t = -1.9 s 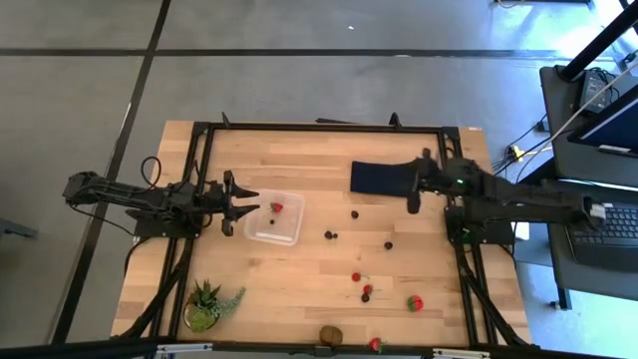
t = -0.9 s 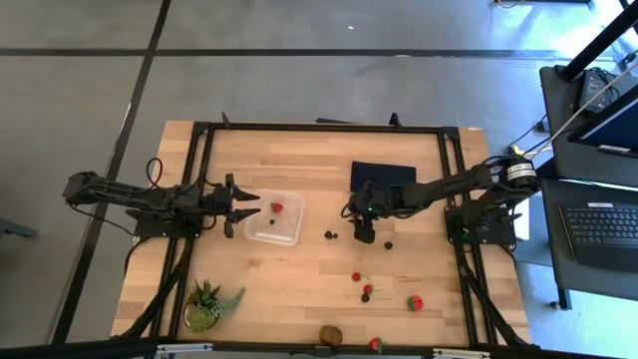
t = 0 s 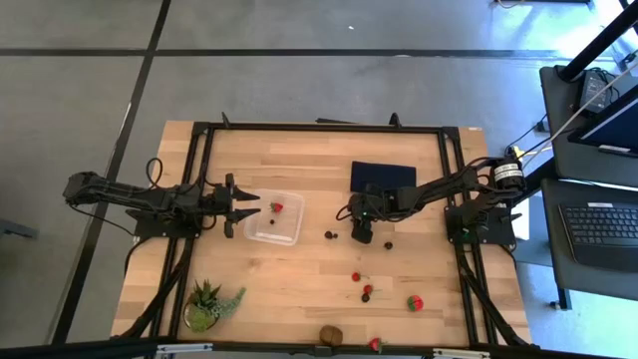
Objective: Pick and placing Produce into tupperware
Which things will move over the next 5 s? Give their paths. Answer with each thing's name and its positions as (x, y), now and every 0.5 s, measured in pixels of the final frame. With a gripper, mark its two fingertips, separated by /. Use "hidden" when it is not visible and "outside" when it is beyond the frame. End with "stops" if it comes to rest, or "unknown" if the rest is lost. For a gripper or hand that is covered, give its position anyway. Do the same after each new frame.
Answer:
robot's right gripper: (351, 220)/(355, 209) (352, 217)/(354, 212) (337, 212)/(338, 206) (297, 202)/(297, 195) (281, 218)/(281, 212) (283, 222)/(283, 215) (283, 223)/(282, 213) (291, 216)/(290, 198) (304, 218)/(305, 201) (322, 237)/(322, 220) (324, 237)/(326, 220)

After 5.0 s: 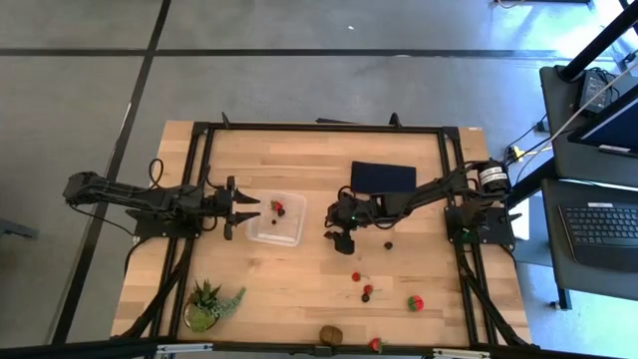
robot's right gripper: (324, 237)/(326, 220) (325, 242)/(325, 226) (327, 239)/(328, 228) (327, 238)/(327, 229) (327, 236)/(327, 230) (311, 223)/(311, 217) (288, 216)/(288, 209) (280, 227)/(279, 221) stops

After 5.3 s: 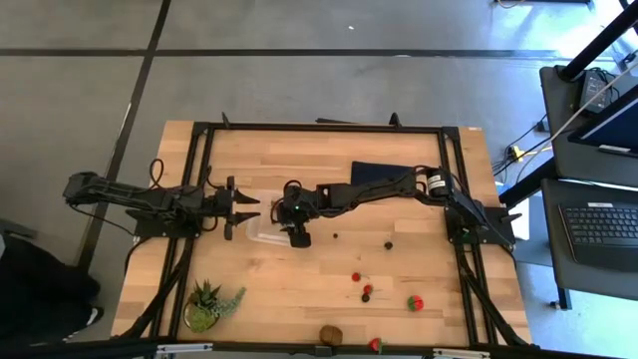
robot's right gripper: (280, 230)/(279, 215) (289, 227)/(288, 210) (322, 228)/(324, 213) (333, 240)/(335, 224) (333, 241)/(335, 226) (334, 240)/(335, 228) (336, 238)/(337, 230) (337, 237)/(337, 232) (335, 236)/(335, 233) (306, 221)/(306, 217) (283, 215)/(283, 211)

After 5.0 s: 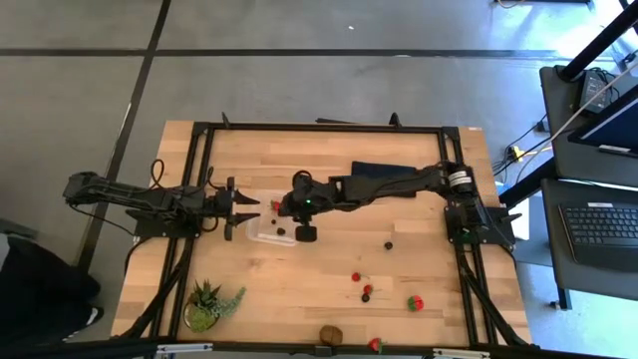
robot's right gripper: (283, 215)/(283, 211) (282, 215)/(282, 211) (290, 215)/(290, 212) (290, 216)/(290, 211) (289, 218)/(290, 209) (289, 217)/(289, 205) (292, 209)/(293, 197) (296, 186)/(299, 173) (306, 183)/(308, 169) (352, 203)/(355, 190) (375, 242)/(374, 230)

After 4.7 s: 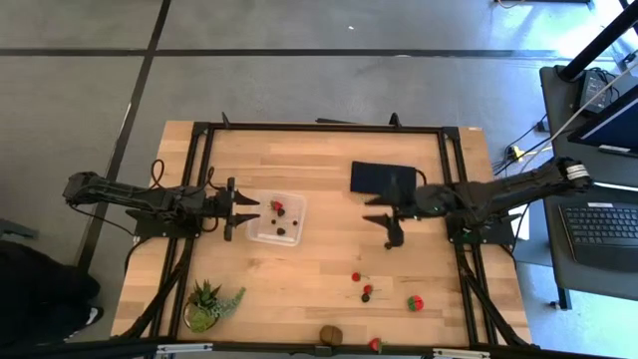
robot's right gripper: (364, 219)/(364, 206) (381, 250)/(379, 238) (386, 249)/(384, 237) (388, 245)/(388, 234) (389, 246)/(389, 236) (382, 247)/(383, 236) stops

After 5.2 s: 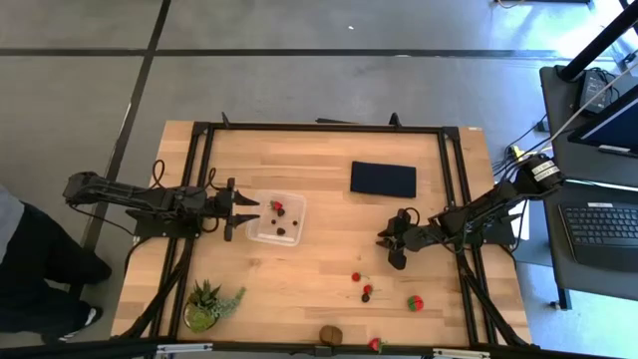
robot's right gripper: (379, 245)/(380, 237) (379, 243)/(380, 237) (379, 243)/(380, 237) (378, 242)/(379, 237) (377, 240)/(378, 236) (376, 241)/(377, 236) (374, 241)/(375, 238) (372, 240)/(373, 239) (368, 237)/(368, 236) (383, 235)/(389, 226) (391, 249)/(395, 234)

